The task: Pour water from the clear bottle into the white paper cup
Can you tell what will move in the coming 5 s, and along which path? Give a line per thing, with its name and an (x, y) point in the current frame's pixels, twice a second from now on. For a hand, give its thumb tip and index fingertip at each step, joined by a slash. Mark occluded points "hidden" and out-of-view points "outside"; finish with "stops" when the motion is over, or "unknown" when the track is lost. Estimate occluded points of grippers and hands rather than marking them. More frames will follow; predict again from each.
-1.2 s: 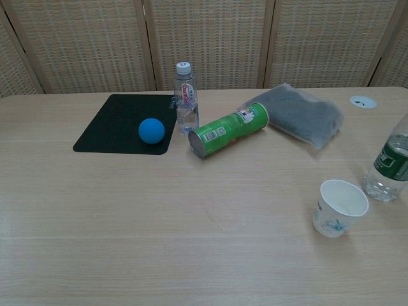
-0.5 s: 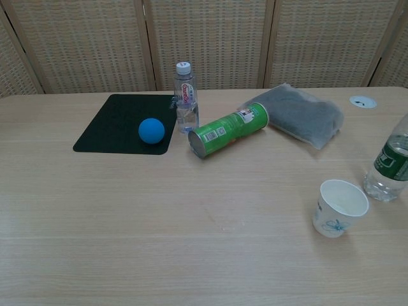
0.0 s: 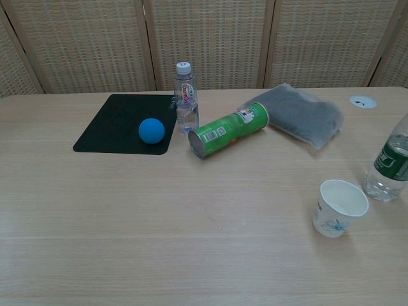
clear bottle with green label: (394, 159) (391, 156) (390, 154) (390, 154) (391, 135) (407, 139) hidden hidden (405, 153) (400, 160) (394, 163)
five-fingered robot hand: outside (400, 180)/(384, 128) (387, 165)/(381, 120) (379, 166)/(372, 144) (382, 142)/(377, 122) (407, 129)/(402, 124) outside outside outside (407, 172)/(394, 140) (407, 178)/(383, 144)

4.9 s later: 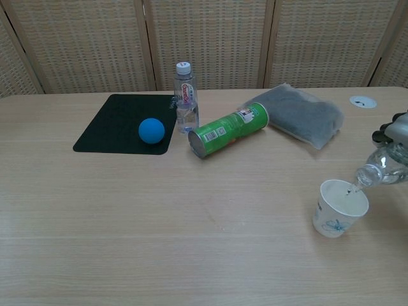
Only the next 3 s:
clear bottle with green label: (395, 163) (393, 163) (392, 145) (390, 116) (375, 122) (359, 133) (353, 137)
five-fingered robot hand: (407, 178)/(383, 143) (406, 178)/(382, 144) (397, 166)/(379, 132) (377, 144)/(374, 116) (355, 147)/(352, 122) (339, 158)/(338, 129) (342, 161)/(331, 124)

